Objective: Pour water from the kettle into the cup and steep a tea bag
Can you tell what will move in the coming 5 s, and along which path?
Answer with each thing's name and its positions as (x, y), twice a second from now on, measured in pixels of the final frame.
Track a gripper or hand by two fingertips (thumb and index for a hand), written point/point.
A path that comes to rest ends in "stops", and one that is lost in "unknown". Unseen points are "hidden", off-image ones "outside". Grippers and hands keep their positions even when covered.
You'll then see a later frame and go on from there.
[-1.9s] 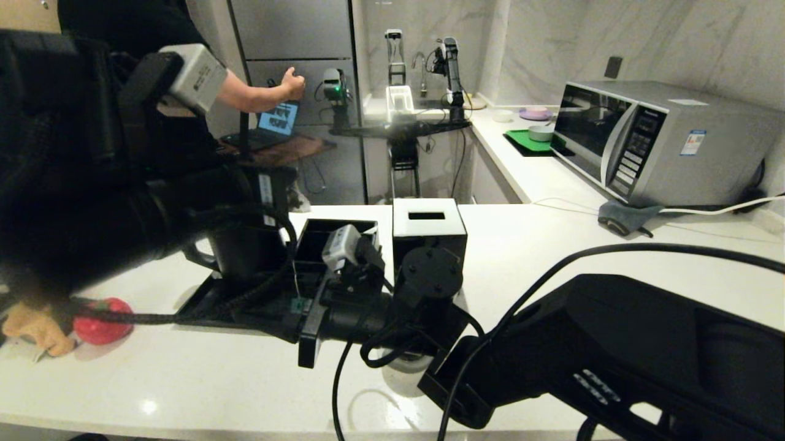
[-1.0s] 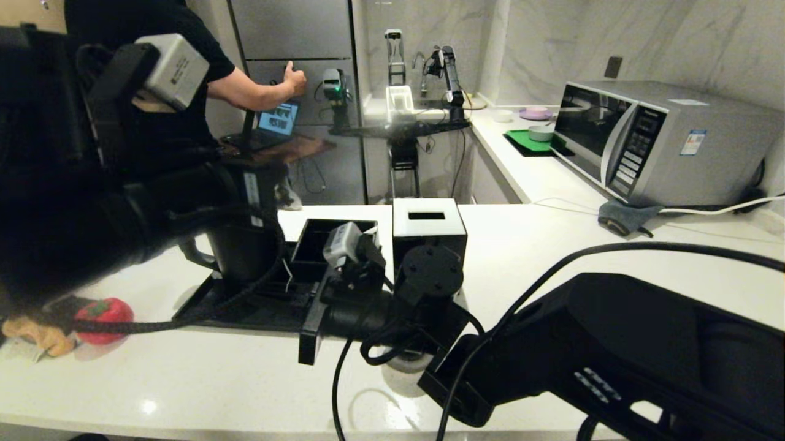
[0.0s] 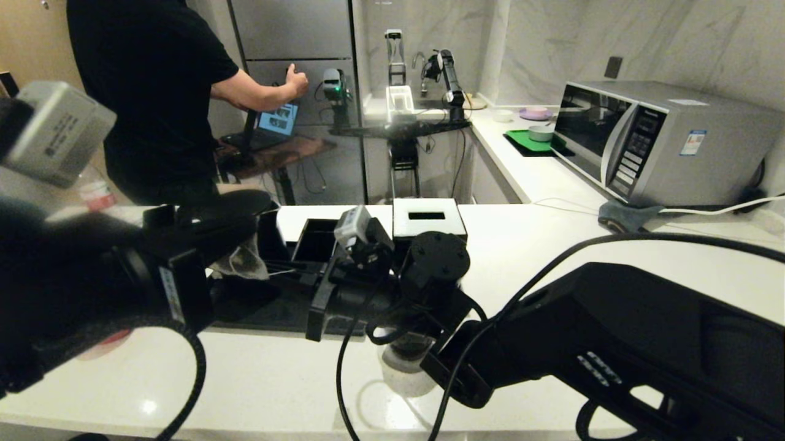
tea bag: (242, 261) (233, 305) (233, 314) hidden (303, 325) (332, 299) (312, 318) (398, 306) (353, 328) (446, 300) (436, 302)
hand on the right: (292, 65)/(307, 77) (292, 64)/(308, 78) (290, 62)/(305, 73) (293, 61)/(300, 70) (295, 73)/(301, 82) (299, 82)/(305, 91) (304, 88)/(309, 97) (307, 92)/(312, 101) stops
robot's left gripper: (250, 213)/(252, 214) (244, 259)/(246, 260) (233, 261)/(253, 269) (212, 256)/(272, 278) (194, 250)/(271, 274) (197, 253)/(226, 260) (151, 280)/(154, 280) (78, 349)/(81, 349) (15, 409)/(18, 410) outside/(2, 432) outside
robot's right gripper: (254, 256)/(255, 255) (252, 243)/(253, 241) (251, 241)/(253, 239) (251, 235)/(252, 234) (252, 215)/(253, 213) (265, 187)/(266, 186) (290, 163)/(292, 162) (342, 173)/(343, 172) (369, 198)/(370, 197) (378, 205)/(379, 204) (388, 207)/(389, 206)

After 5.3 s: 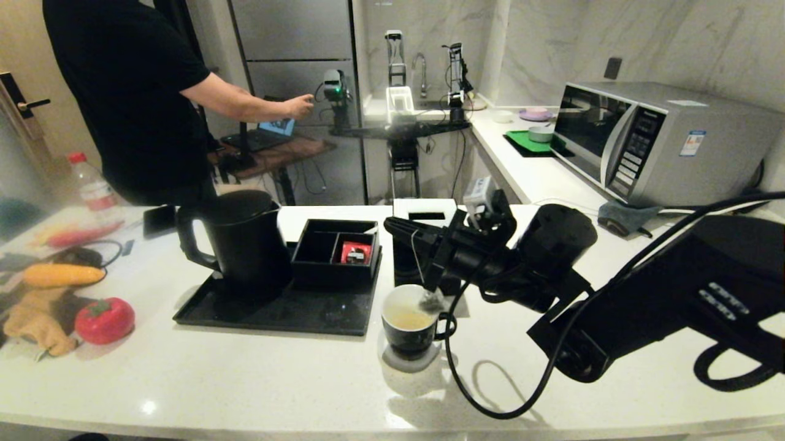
tea bag: (430, 303) (430, 302) (415, 301) (414, 295) (415, 295) (416, 296) (417, 296) (418, 296) (419, 296) (419, 298) (417, 304)
hand on the right: (309, 96)/(313, 103) (306, 89)/(310, 98) (298, 86)/(303, 94) (282, 73)/(294, 86) (283, 74)/(294, 88) (289, 79)/(297, 92) stops
robot's right gripper: (389, 210)/(390, 209) (394, 209)/(395, 208) (401, 204)/(402, 203) (399, 197)/(400, 196) (402, 199)/(403, 198) (403, 206)/(403, 205) (402, 206)/(403, 205) (405, 201)/(406, 201) (406, 202)/(406, 201) (405, 205)/(405, 204) (404, 210)/(405, 209)

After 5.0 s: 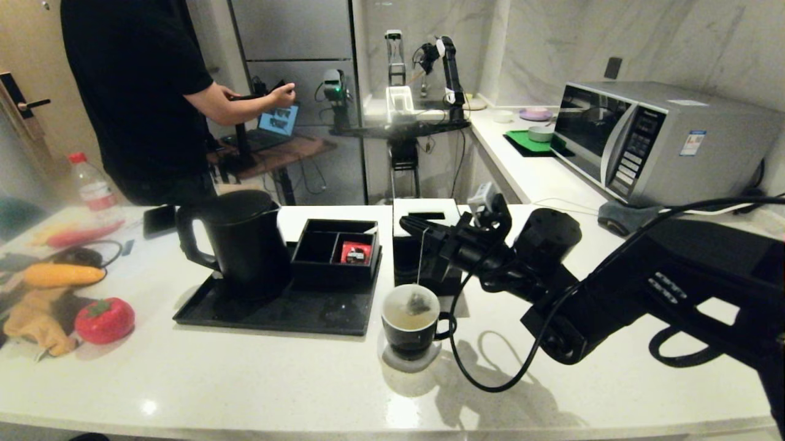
tea bag: (417, 304) (416, 305) (417, 306) (415, 316) (411, 324) (412, 310) (413, 303) (414, 299) (411, 317) (409, 326) (401, 317)
hand on the right: (292, 83)/(294, 93) (291, 81)/(293, 91) (290, 77)/(293, 87) (282, 76)/(288, 85) (278, 73)/(285, 81) (277, 71)/(286, 81) (280, 72)/(290, 82) (283, 74)/(294, 84) (287, 74)/(298, 84) (290, 75)/(301, 84) (294, 76)/(304, 86)
robot's right gripper: (404, 210)/(405, 209) (404, 211)/(405, 210) (404, 212)/(405, 211) (402, 220)/(403, 219) (391, 245)/(392, 244) (387, 229)/(388, 228) (392, 188)/(393, 187) (392, 200)/(393, 199) (381, 241)/(382, 240) (373, 261)/(374, 260) (375, 226)/(376, 225)

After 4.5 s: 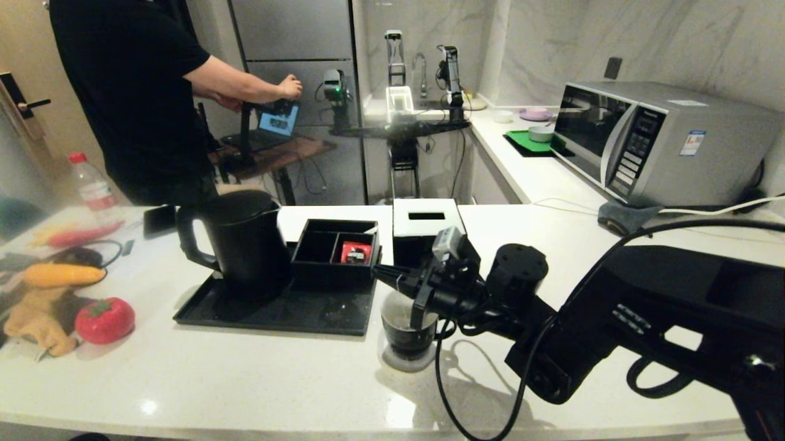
tea bag: (408, 326) (400, 317) (400, 317) (402, 319) (408, 325) (406, 326) (406, 312) (413, 303) (419, 291) (427, 272) (439, 238)
hand on the right: (291, 75)/(302, 85) (294, 76)/(304, 86) (295, 77)/(305, 86) (296, 78)/(307, 87) (295, 78)/(306, 87) (293, 76)/(304, 84) (287, 72)/(297, 80) (280, 85)/(292, 94) (273, 97)/(287, 106) stops
robot's right gripper: (373, 260)/(374, 259) (375, 222)/(376, 221) (378, 209)/(379, 208) (377, 225)/(378, 224) (376, 255)/(376, 253) (375, 264)/(376, 263) (376, 216)/(377, 215) (400, 199)/(401, 198) (418, 193)/(419, 193) (419, 172)/(420, 171) (419, 127)/(420, 126)

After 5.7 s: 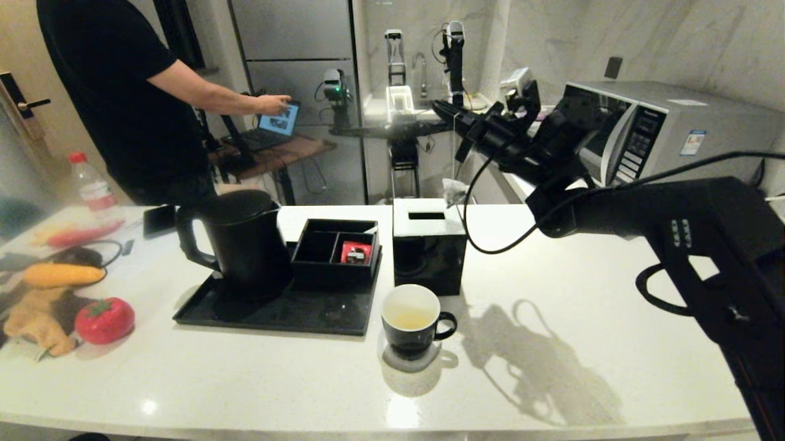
tea bag: (455, 192) (442, 208) (435, 211) (428, 213) (428, 213) (428, 213) (428, 214) (428, 214) hidden hidden hidden
hand on the right: (277, 98)/(291, 98) (291, 98)/(299, 105) (293, 101)/(300, 108) (294, 103)/(300, 110) (294, 102)/(300, 110) (293, 101)/(300, 109) (290, 101)/(297, 109) (282, 102)/(289, 108) (275, 98)/(280, 109) (270, 95)/(272, 109) (271, 97)/(270, 111)
robot's right gripper: (438, 92)/(438, 91) (436, 119)/(437, 118) (424, 124)/(424, 123) (412, 132)/(413, 132) (415, 131)/(416, 130) (414, 130)/(415, 129) (416, 134)/(417, 133) (412, 138)/(421, 130) (406, 146)/(430, 125) (423, 152)/(454, 119) (434, 151)/(467, 112)

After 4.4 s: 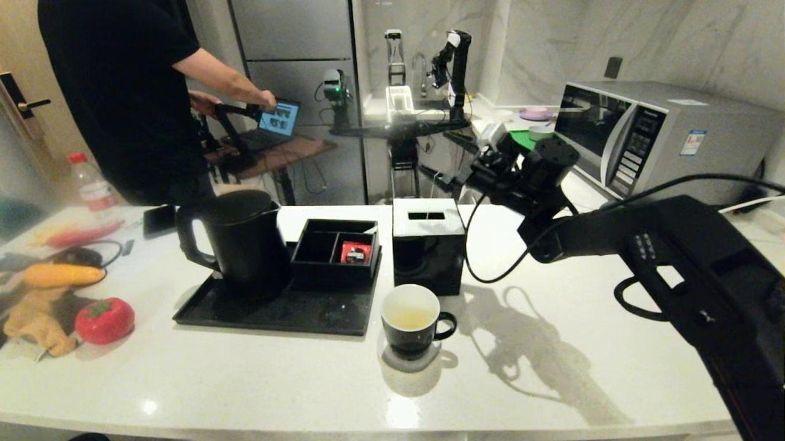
hand on the right: (270, 94)/(272, 109) (271, 96)/(270, 111) (271, 96)/(269, 111) (272, 92)/(270, 107) (275, 91)/(272, 105) (276, 91)/(274, 106) (277, 92)/(279, 107) (277, 86)/(286, 98) (279, 81)/(293, 92) (286, 80)/(297, 91) (286, 78)/(298, 89)
hand on the left: (220, 100)/(215, 115) (226, 99)/(221, 113) (230, 97)/(226, 112) (234, 97)/(229, 111) (235, 97)/(231, 111) (234, 97)/(229, 112) (225, 100)/(222, 113) (221, 102)/(222, 113) (218, 104)/(222, 113) outside outside
robot's right gripper: (418, 154)/(447, 123) (434, 151)/(467, 113) (440, 156)/(473, 114) (449, 178)/(482, 138) (454, 199)/(486, 159) (458, 195)/(492, 156) (473, 182)/(510, 143) (474, 182)/(511, 143) (487, 172)/(527, 134) (532, 154)/(587, 124) (628, 129)/(704, 111)

